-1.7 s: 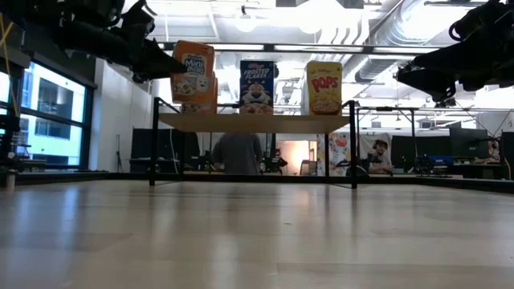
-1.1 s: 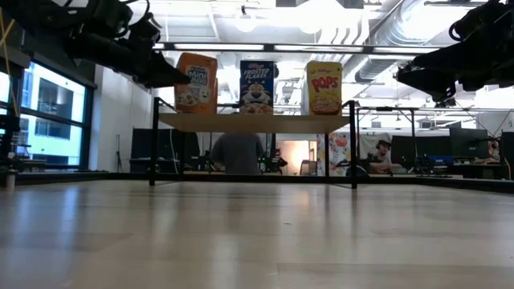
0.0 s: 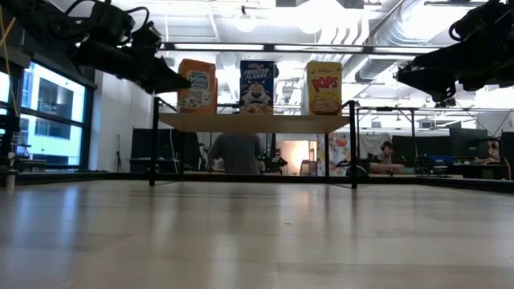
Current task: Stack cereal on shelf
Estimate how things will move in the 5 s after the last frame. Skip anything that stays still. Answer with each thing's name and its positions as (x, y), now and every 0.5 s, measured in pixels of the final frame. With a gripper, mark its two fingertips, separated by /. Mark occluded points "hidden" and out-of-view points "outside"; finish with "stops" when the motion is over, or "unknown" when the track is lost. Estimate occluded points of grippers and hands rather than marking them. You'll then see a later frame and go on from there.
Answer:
robot's left gripper: (190, 89)/(191, 85) (187, 91)/(191, 84) (186, 86)/(190, 78) (173, 89)/(181, 83) (180, 79)/(188, 73) (186, 82)/(194, 75) (198, 80)/(207, 72) (194, 84)/(205, 80) (193, 84)/(204, 79) (203, 75)/(218, 71) (213, 72)/(226, 71)

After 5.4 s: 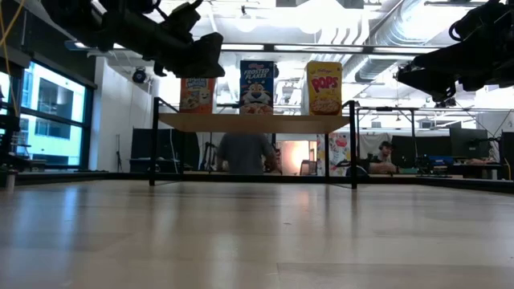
robot's left gripper: (218, 75)/(225, 74) (222, 78)/(228, 77) (219, 80)/(226, 80) (221, 76)/(227, 74) (195, 69)/(203, 69) (174, 45)/(182, 47) (193, 19)/(201, 19) (212, 26)/(218, 26) (224, 42)/(228, 42) (226, 56)/(230, 56) (223, 63)/(226, 63)

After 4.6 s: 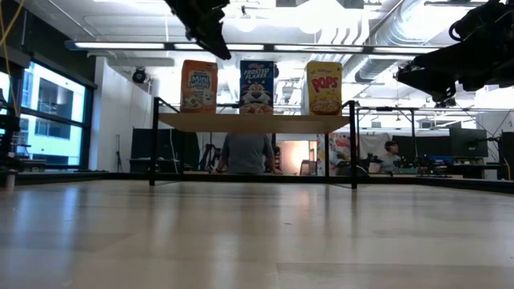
robot's left gripper: (226, 59)/(229, 59) (222, 63)/(225, 64) (218, 67)/(221, 67) (214, 69)/(217, 69) (215, 69)/(219, 69) (213, 60)/(216, 60) (214, 37)/(216, 35) (183, 19)/(183, 13) (147, 32)/(142, 24) (128, 45)/(120, 37) (134, 65)/(127, 60)

